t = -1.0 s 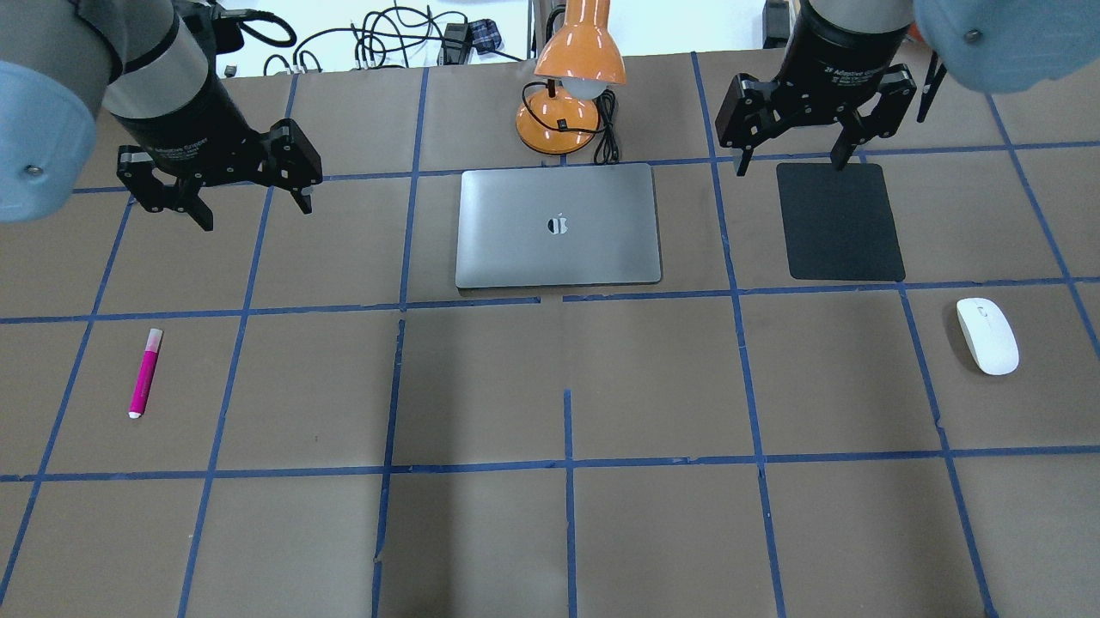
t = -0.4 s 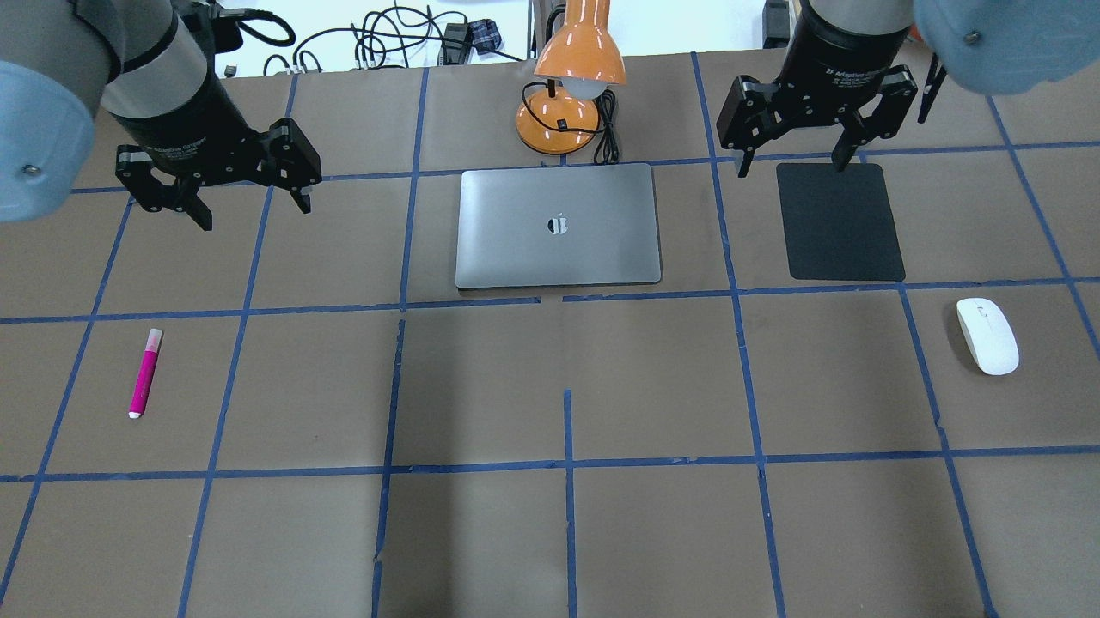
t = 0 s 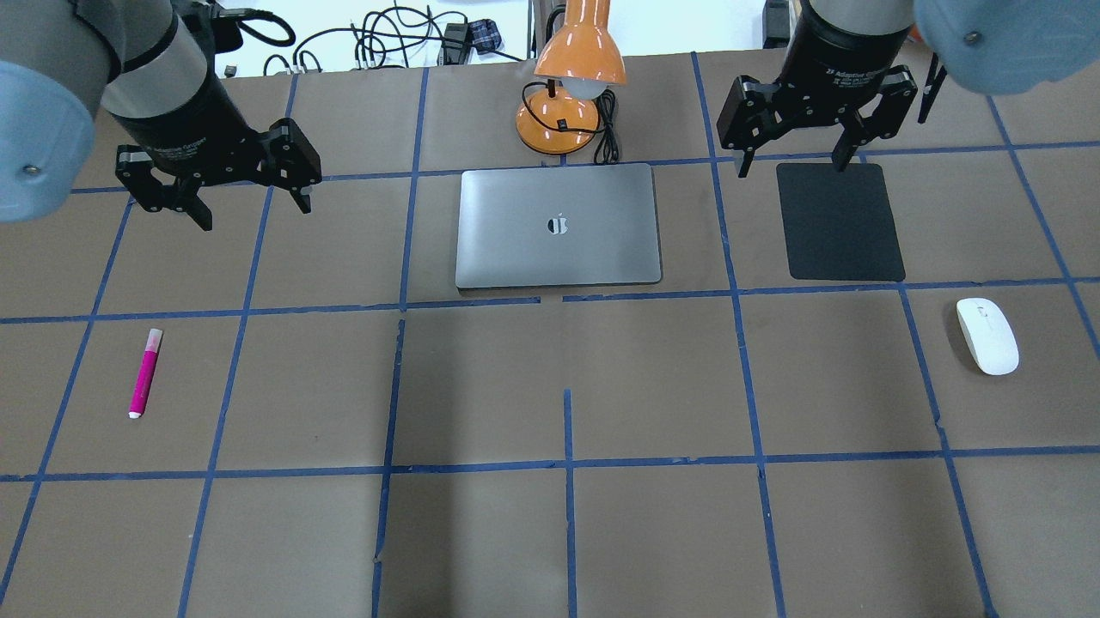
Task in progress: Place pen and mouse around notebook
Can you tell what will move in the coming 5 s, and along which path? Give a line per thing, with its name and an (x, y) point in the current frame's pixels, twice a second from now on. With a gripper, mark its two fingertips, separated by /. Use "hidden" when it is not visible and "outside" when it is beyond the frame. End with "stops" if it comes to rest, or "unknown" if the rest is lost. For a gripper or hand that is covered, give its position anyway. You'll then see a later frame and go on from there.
white computer mouse: (988, 335) (988, 335) (988, 335) (988, 335) (988, 335) (988, 335) (988, 335) (991, 334) (976, 300) (907, 233) (857, 216)
robot's left gripper: (213, 222)/(303, 206) (213, 222)/(303, 206) (206, 221)/(297, 204) (136, 223)/(228, 206) (25, 256)/(113, 233) outside/(53, 276) (24, 374)/(80, 327) (59, 397)/(101, 344) (71, 395)/(118, 345) (94, 393)/(154, 367) (105, 383)/(162, 376)
robot's right gripper: (746, 170)/(835, 165) (819, 191)/(902, 189) (932, 248)/(1007, 242) (962, 305)/(1035, 297) (956, 317)/(1022, 306) (947, 324)/(1009, 312) (953, 333)/(1014, 320) (957, 335)/(1006, 326) (961, 304)/(1002, 298) (873, 221)/(914, 215) (826, 214)/(863, 210)

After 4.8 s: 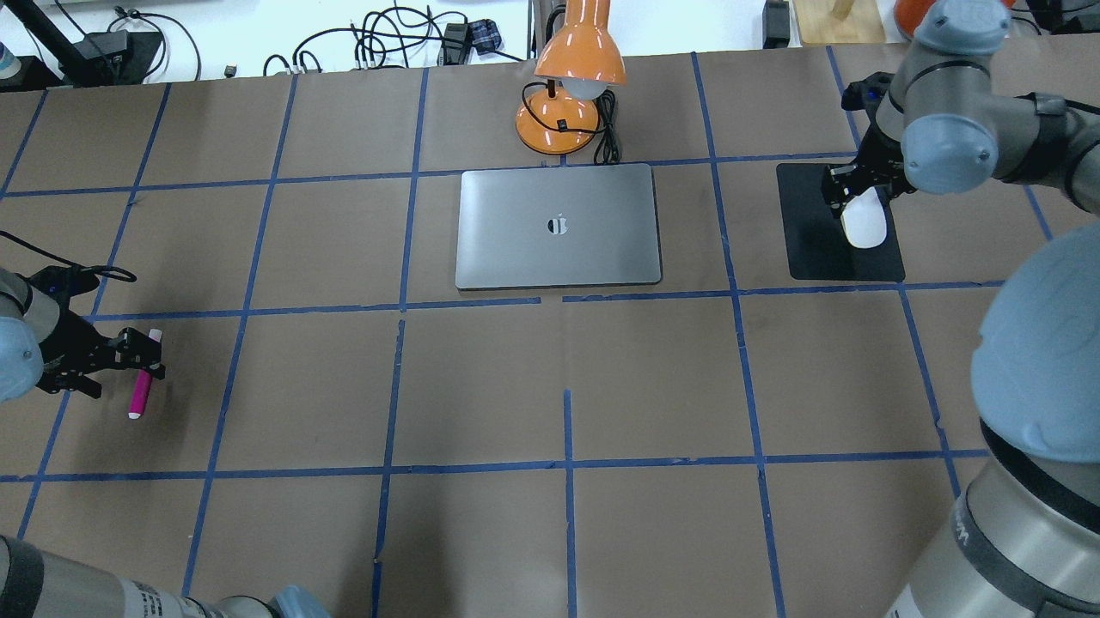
pink pen: (146, 373) (146, 373) (146, 373) (141, 369) (176, 357) (270, 336) (365, 316) (474, 333) (547, 358) (563, 366) (562, 369)
robot's left gripper: (102, 386)/(161, 373) (112, 386)/(168, 380) (125, 386)/(158, 383) (134, 383)/(145, 382) (149, 361)/(161, 359) (259, 323)/(269, 316) (396, 319)/(404, 309) (518, 351)/(521, 339) (568, 368)/(569, 357) (554, 373)/(563, 331) (467, 348)/(514, 297)
robot's right gripper: (831, 211)/(869, 206) (823, 217)/(861, 212) (830, 191)/(894, 181) (798, 208)/(884, 188) (761, 204)/(852, 185) (756, 185)/(848, 171) (747, 186)/(837, 173) (743, 193)/(833, 182) (756, 192)/(846, 182) stops

